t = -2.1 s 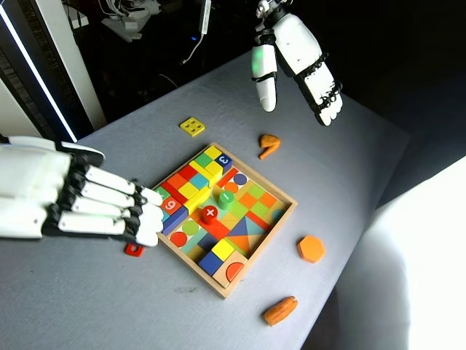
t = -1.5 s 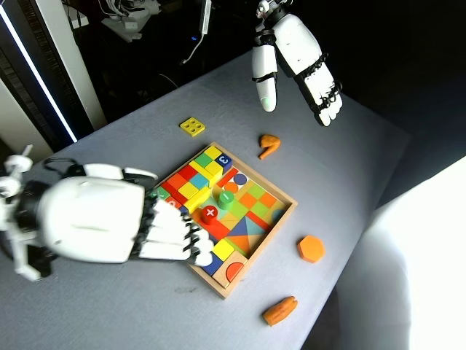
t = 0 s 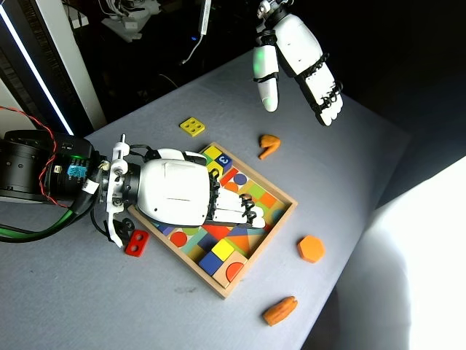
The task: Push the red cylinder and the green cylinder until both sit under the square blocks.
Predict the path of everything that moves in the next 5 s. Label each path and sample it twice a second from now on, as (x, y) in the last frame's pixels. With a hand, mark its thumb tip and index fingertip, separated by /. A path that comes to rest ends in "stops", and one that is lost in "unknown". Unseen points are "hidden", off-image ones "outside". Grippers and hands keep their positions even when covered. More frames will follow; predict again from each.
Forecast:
left robot hand: (206, 160)/(254, 207) (201, 165)/(245, 212) (194, 171)/(235, 218) (180, 176)/(221, 223) (167, 181)/(207, 229) (163, 182)/(203, 230) (163, 179)/(204, 227) (164, 176)/(206, 225) (183, 166)/(226, 214) (204, 156)/(249, 201) (221, 147)/(266, 191)

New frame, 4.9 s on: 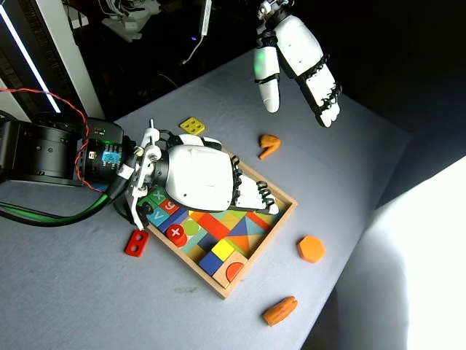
left robot hand: (221, 147)/(267, 191) (218, 149)/(262, 192) (214, 154)/(256, 198) (209, 158)/(249, 204) (186, 164)/(223, 210) (176, 174)/(215, 218) (173, 174)/(211, 219) (171, 172)/(210, 221) (172, 168)/(213, 221) (153, 168)/(196, 231) (133, 172)/(177, 242)
right robot hand: (273, 111)/(327, 126) (273, 111)/(327, 126) (273, 111)/(328, 125) (274, 110)/(328, 125) (273, 110)/(326, 127) (270, 111)/(322, 129) (267, 112)/(320, 131) (265, 112)/(318, 131) stops

